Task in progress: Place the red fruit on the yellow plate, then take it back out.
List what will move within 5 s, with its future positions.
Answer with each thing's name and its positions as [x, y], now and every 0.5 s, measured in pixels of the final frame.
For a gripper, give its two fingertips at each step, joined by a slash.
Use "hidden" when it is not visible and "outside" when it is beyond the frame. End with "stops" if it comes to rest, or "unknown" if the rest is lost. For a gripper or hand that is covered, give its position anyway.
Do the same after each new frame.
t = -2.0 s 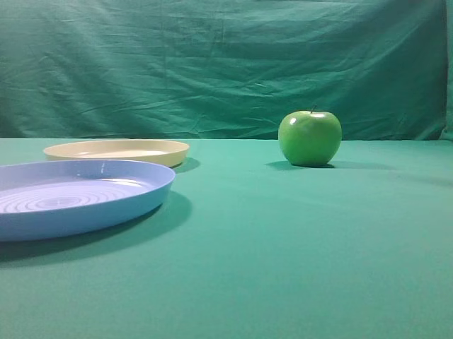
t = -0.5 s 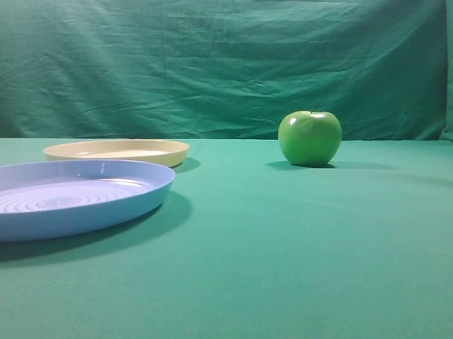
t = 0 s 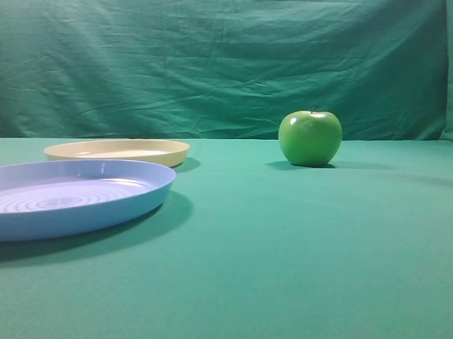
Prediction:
red fruit: hidden hidden hidden hidden hidden hidden [391, 84] [227, 37] [135, 110] [122, 134] [117, 142]
black robot gripper: outside outside outside outside outside [434, 155]/[452, 153] [374, 89]/[409, 78] [208, 39]/[247, 27] [116, 111]/[155, 98] [93, 132]/[152, 122] [122, 56]/[165, 57]

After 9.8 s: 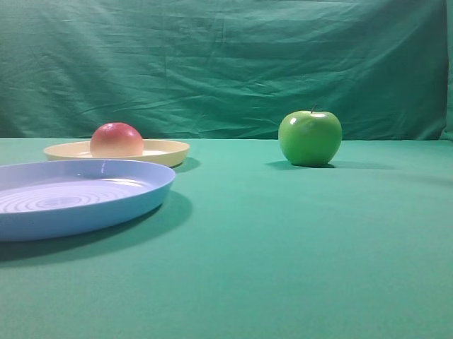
red fruit: [117, 142] [117, 142] [117, 142] [117, 142] [117, 142] [117, 142] [117, 142] [117, 139] [122, 105] hidden hidden
black robot gripper: outside outside outside outside outside outside outside [93, 135]/[142, 126] [112, 111]/[140, 103] outside outside

